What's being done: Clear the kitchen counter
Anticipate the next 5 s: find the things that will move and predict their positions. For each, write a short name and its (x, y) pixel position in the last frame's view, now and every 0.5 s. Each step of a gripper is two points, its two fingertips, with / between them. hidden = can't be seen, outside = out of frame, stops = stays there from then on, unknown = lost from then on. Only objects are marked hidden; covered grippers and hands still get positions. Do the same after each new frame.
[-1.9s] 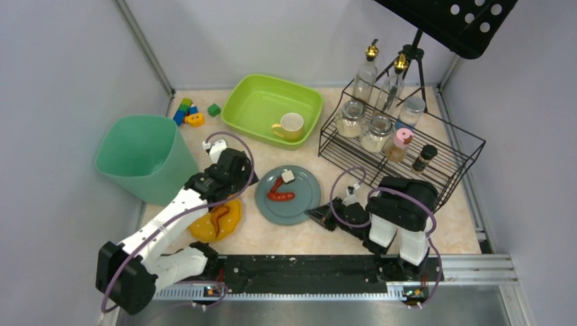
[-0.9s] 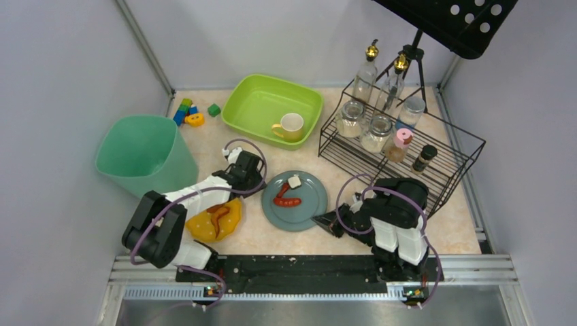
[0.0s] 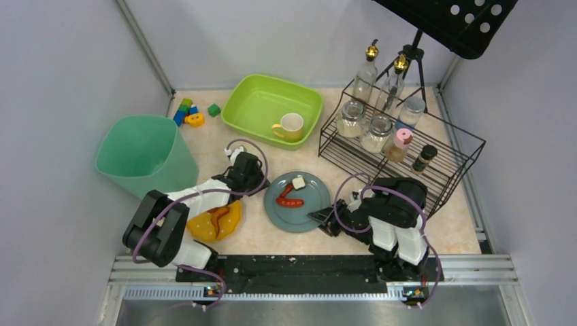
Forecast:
grey-blue plate: (297, 202) (297, 202) (295, 201) (295, 200) (296, 201) (291, 200) (285, 200) (279, 195) (272, 188) (270, 183) (270, 180)
red sausage: (290, 203) (290, 203) (288, 201) (288, 200) (288, 202) (282, 203) (276, 203) (269, 199) (262, 192) (260, 188) (260, 185)
reddish toy drumstick: (287, 190) (287, 190) (286, 189) (285, 188) (286, 189) (279, 190) (272, 190) (266, 185) (258, 178) (256, 173) (257, 170)
white food cube: (298, 183) (298, 183) (297, 182) (297, 181) (297, 182) (290, 181) (283, 181) (277, 176) (269, 169) (267, 164) (268, 161)
robot's left gripper: (262, 187)/(269, 183) (262, 187)/(270, 183) (263, 194)/(271, 190) (263, 196)/(270, 193) (251, 196)/(265, 190) (242, 187)/(258, 180) (226, 168)/(246, 162) (199, 155)/(224, 147) (161, 146)/(189, 135) (159, 142)/(187, 133) (166, 144)/(185, 139)
robot's right gripper: (309, 215)/(312, 221) (307, 215)/(309, 220) (306, 215)/(307, 219) (306, 216)/(307, 216) (309, 216)/(310, 217) (308, 216)/(308, 216) (298, 212)/(299, 213) (292, 206)/(292, 207) (285, 198)/(286, 198) (285, 198)/(285, 198) (286, 193)/(287, 193)

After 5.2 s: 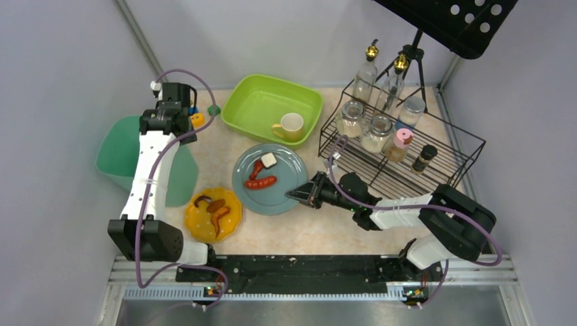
grey-blue plate: (270, 179) (274, 178) (279, 177) (285, 178) (293, 182) (294, 177) (295, 168) (290, 151) (274, 124) (250, 97) (237, 92)
red sausage: (261, 184) (268, 192) (277, 201) (291, 226) (308, 257) stops
reddish toy drumstick: (257, 169) (261, 168) (266, 167) (272, 168) (279, 172) (281, 167) (281, 158) (275, 141) (259, 115) (234, 90) (222, 88)
white food cube: (269, 160) (273, 159) (278, 158) (284, 159) (291, 163) (293, 158) (293, 149) (289, 132) (274, 105) (246, 79) (231, 77)
teal waste bin: (147, 159) (154, 156) (163, 153) (179, 145) (199, 136) (211, 136) (217, 136) stops
robot's left gripper: (172, 145)/(184, 141) (181, 143)/(181, 143) (189, 140)/(189, 140) (210, 125)/(210, 125) (239, 128)/(239, 128) (244, 124)/(244, 124) (249, 128)/(259, 129) (236, 113)/(261, 115) (203, 102)/(234, 98) (197, 132)/(227, 128) (193, 145)/(224, 140)
robot's right gripper: (286, 192)/(286, 193) (291, 194)/(291, 195) (295, 189)/(295, 190) (301, 187)/(302, 188) (308, 195)/(308, 195) (309, 189)/(309, 190) (315, 186)/(315, 186) (308, 171)/(308, 171) (291, 141)/(292, 142) (266, 112)/(266, 113) (254, 104)/(255, 105)

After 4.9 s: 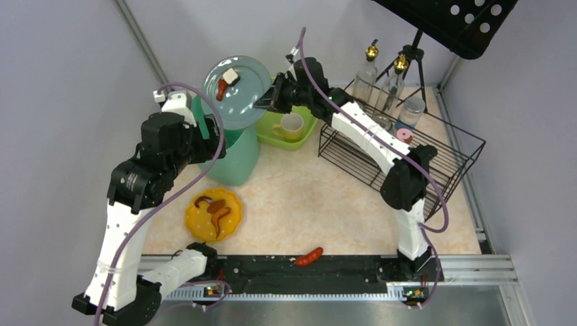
grey-blue plate: (238, 92) (234, 91) (231, 77) (250, 55) (275, 50) (266, 78) (264, 87) (263, 92) (263, 95) (262, 98) (263, 103)
robot's left gripper: (194, 144)/(224, 140) (191, 147)/(221, 142) (191, 149)/(221, 144) (192, 152)/(222, 147) (194, 152)/(224, 148) (198, 155)/(227, 151) (201, 156)/(230, 153) stops
robot's right gripper: (255, 105)/(256, 106) (252, 103)/(253, 103) (249, 92)/(250, 92) (272, 67)/(273, 68) (284, 64)/(285, 64) (276, 93)/(277, 94) (272, 99)/(273, 100) (273, 104)/(274, 105) (270, 102)/(274, 105) (269, 100)/(273, 103) (272, 107)/(276, 109)

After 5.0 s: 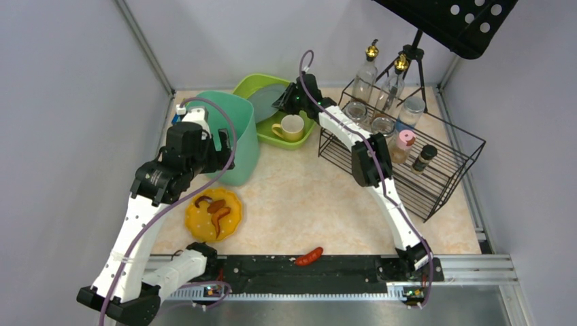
robot's left gripper: (203, 158)/(232, 155) (204, 159)/(233, 156) (204, 159)/(233, 156) (205, 161)/(233, 158) (205, 161)/(233, 158) (205, 160)/(234, 158) (205, 160)/(234, 158) (205, 161)/(234, 159) (205, 161)/(234, 159) (206, 162)/(234, 159) (212, 167)/(239, 167)
robot's right gripper: (272, 107)/(276, 109) (272, 106)/(277, 109) (271, 104)/(276, 107) (275, 111)/(280, 113) (277, 108)/(283, 110) (278, 107)/(284, 110) (274, 106)/(280, 109) (279, 112)/(285, 115) (282, 90)/(290, 92) (291, 107)/(303, 104) (308, 194)/(313, 174)

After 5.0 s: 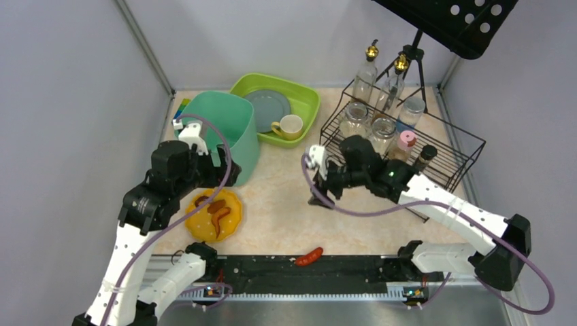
red sausage: (308, 258) (308, 258) (308, 258) hidden hidden hidden hidden (213, 114) hidden hidden hidden
robot's left gripper: (213, 168)/(240, 168) (214, 174)/(240, 172) (212, 177)/(238, 175) (210, 178)/(236, 175) (205, 175)/(232, 172) (176, 170)/(204, 164) (177, 176)/(205, 168) (177, 178)/(205, 170) (178, 179)/(206, 171) (189, 186)/(216, 177) (199, 195)/(225, 185)
robot's right gripper: (309, 201)/(313, 181) (315, 249)/(307, 225) (314, 261)/(305, 240) (312, 266)/(306, 255) (306, 254)/(304, 247) (257, 178)/(257, 169) (209, 113)/(212, 105) (210, 119)/(217, 105) (219, 123)/(228, 106) (265, 134)/(279, 117) (263, 195)/(275, 186)

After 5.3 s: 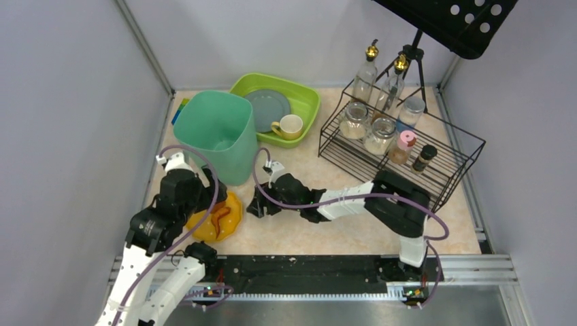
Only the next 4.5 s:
yellow scalloped plate: (214, 215) (213, 215) (212, 217) (217, 221) (250, 222) (271, 221) (283, 221) (294, 221) (287, 221) (285, 218)
dark curved food piece: hidden hidden hidden hidden (247, 212) (255, 211) (266, 209) (278, 208) (271, 208) (269, 205)
brown oval food piece: (215, 206) (215, 206) (215, 208) (219, 211) (249, 213) (269, 212) (281, 212) (292, 212) (285, 212) (283, 209)
orange toy chicken wing: (218, 221) (218, 221) (218, 222) (224, 225) (257, 225) (278, 224) (289, 225) (300, 225) (293, 224) (291, 223)
robot's left gripper: (199, 197)/(224, 186) (198, 197)/(223, 187) (196, 197)/(222, 187) (196, 197)/(222, 187) (204, 196)/(229, 188) (225, 197)/(247, 190) (240, 206)/(260, 199) (245, 216)/(265, 209) (249, 224)/(268, 217) (247, 230)/(266, 223)
robot's right gripper: (247, 209)/(260, 203) (234, 211)/(245, 209) (237, 213)/(240, 213) (240, 213)/(242, 212) (271, 211)/(272, 211) (314, 206)/(315, 206) (319, 212)/(320, 211) (320, 215)/(321, 215) (313, 214)/(314, 214) (311, 214)/(311, 214)

